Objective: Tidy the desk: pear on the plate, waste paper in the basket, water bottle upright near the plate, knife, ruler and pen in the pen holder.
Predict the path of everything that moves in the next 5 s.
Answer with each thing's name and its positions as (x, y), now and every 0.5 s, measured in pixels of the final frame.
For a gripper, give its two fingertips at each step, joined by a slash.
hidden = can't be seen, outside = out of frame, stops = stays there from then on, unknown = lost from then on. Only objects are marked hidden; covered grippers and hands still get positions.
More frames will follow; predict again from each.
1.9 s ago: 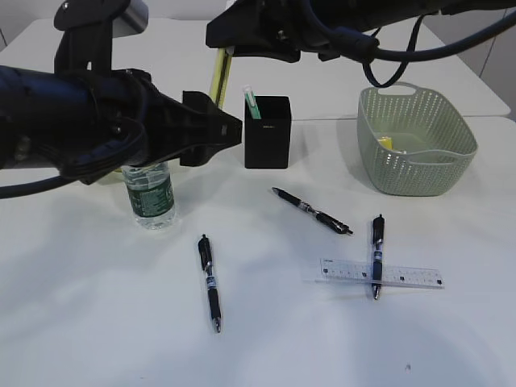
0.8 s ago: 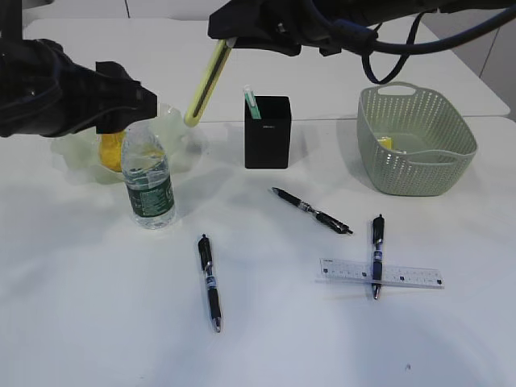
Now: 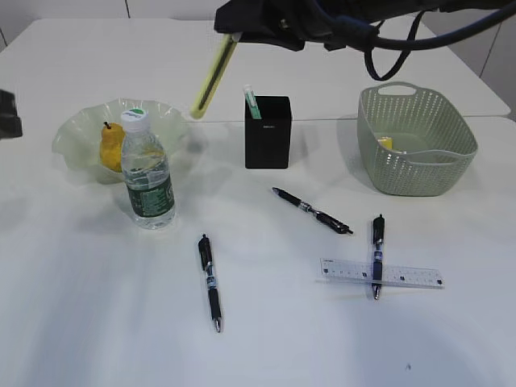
yellow utility knife: (215, 75) (260, 53) (285, 41) (275, 56) (278, 78) (280, 104) (280, 120) stops
robot's left gripper: outside/(8, 130) outside outside outside outside outside outside outside outside outside outside
robot's right gripper: (224, 22)/(233, 28) (283, 2)/(291, 8) outside/(310, 4) (281, 22)/(289, 24) (280, 50)/(287, 51) (281, 74)/(288, 73) (277, 79)/(290, 78) (271, 67)/(285, 65) (305, 56)/(320, 53) (385, 55)/(403, 46) (386, 119)/(395, 102)

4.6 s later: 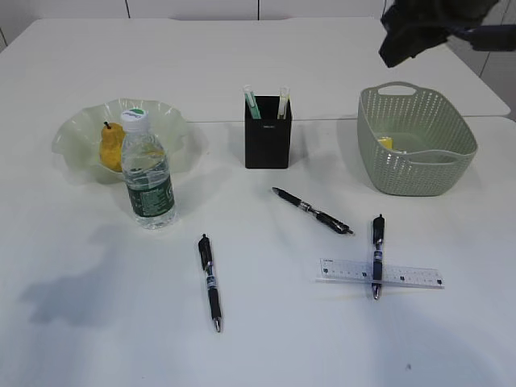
clear plastic ruler: (382, 273) (382, 273) (382, 273) (382, 273) (382, 273) (382, 273) (382, 273) (382, 274) (382, 275) (384, 277) (373, 253)
robot's right gripper: (394, 60)/(412, 51) (375, 128)/(383, 109) (359, 191)/(360, 166) (344, 225)/(342, 201) (357, 281)/(353, 256) (352, 277)/(347, 248) (350, 283)/(344, 252) (347, 284)/(342, 254) (347, 287)/(343, 262) (348, 285)/(344, 266) (339, 260)/(336, 241)

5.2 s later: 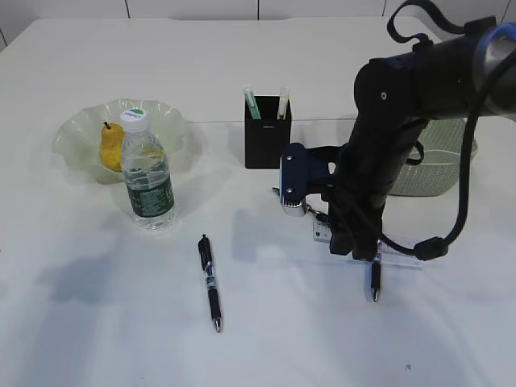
clear plastic ruler: (367, 241) (354, 204) (342, 166) (328, 131) (314, 96) (300, 66) (290, 62) (292, 62) (287, 50) (282, 62) (278, 77)
robot's right gripper: (338, 249)/(336, 230) (334, 205)/(333, 185) (311, 163)/(314, 143) (280, 116)/(291, 98) (282, 41)/(299, 26) (287, 50)/(304, 37) (271, 38)/(290, 31) (295, 31)/(313, 30) (284, 18)/(302, 17) (277, 32)/(295, 31) (275, 49)/(292, 48)

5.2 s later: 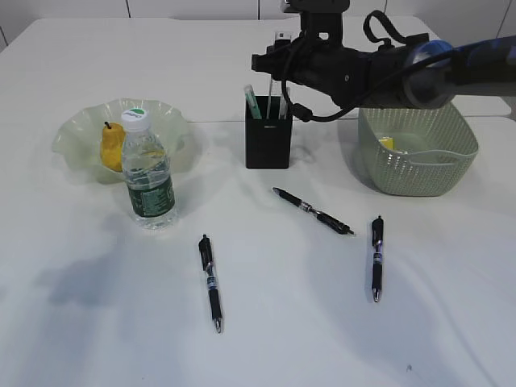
clear plastic ruler: (278, 83) (276, 100) (274, 112) stops
robot's right gripper: (274, 56)/(291, 56) (270, 64)/(290, 63) (268, 67)/(292, 65) (277, 39)/(303, 34) (321, 34)/(350, 25) (368, 83)/(401, 74) (403, 170)/(436, 167) (390, 203)/(422, 204) (378, 200)/(409, 204) (370, 220)/(400, 224) (367, 225)/(397, 230)

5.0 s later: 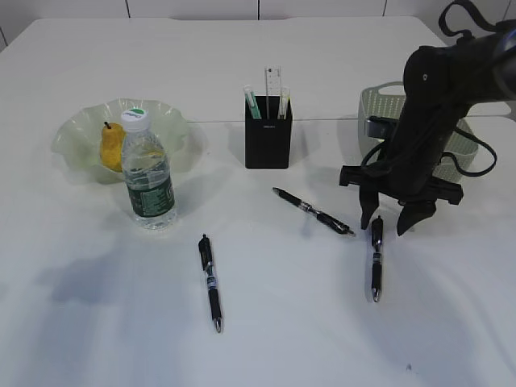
black pen: (377, 258) (377, 258) (377, 258) (377, 257) (377, 256) (360, 207) (341, 157) (321, 115) (299, 79) (279, 60) (274, 73)
robot's right gripper: (367, 224)/(397, 230) (366, 234)/(396, 239) (365, 239)/(394, 245) (374, 242)/(383, 243) (375, 241)/(382, 242) (355, 191)/(362, 192) (341, 144)/(348, 145) (314, 89)/(319, 90) (292, 71)/(297, 71) (274, 42)/(278, 41) (270, 48)/(274, 47)

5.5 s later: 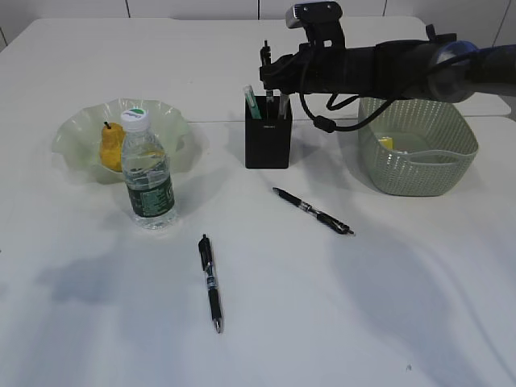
black pen: (268, 87) (266, 98) (264, 110) (262, 121) (262, 122) hidden hidden hidden hidden hidden hidden
robot's right gripper: (266, 74)/(270, 72) (261, 78)/(273, 74) (257, 73)/(270, 70) (266, 58)/(280, 53) (228, 62)/(246, 52) (232, 127)/(256, 123) (209, 200)/(234, 197) (199, 242)/(225, 239) (192, 248)/(217, 246) (192, 254)/(216, 252) (197, 261)/(221, 258)

